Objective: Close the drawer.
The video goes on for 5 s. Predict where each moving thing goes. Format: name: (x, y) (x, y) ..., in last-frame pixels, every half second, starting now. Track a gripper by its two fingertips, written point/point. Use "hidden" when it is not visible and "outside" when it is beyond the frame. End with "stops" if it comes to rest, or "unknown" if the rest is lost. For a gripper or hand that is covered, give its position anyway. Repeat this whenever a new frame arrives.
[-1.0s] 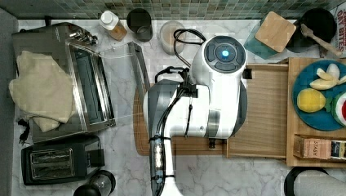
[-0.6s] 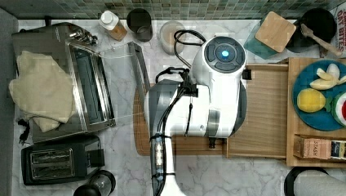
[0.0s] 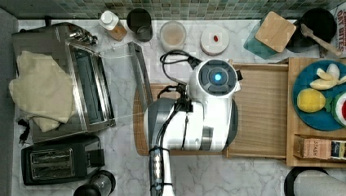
wooden drawer with black handle: (257, 110) (257, 110) (257, 110) (257, 110) (257, 110) (257, 110) (260, 110) (270, 110) (288, 110) (309, 111) (315, 111)
gripper: (197, 101)/(192, 99) (194, 112)/(189, 111) (197, 112)/(192, 111) (198, 104)/(194, 104) (199, 102)/(195, 102) (202, 109)/(198, 109) (215, 112)/(210, 111) (226, 111)/(222, 112) (245, 112)/(240, 112) (269, 114)/(264, 114) (272, 112)/(267, 113)

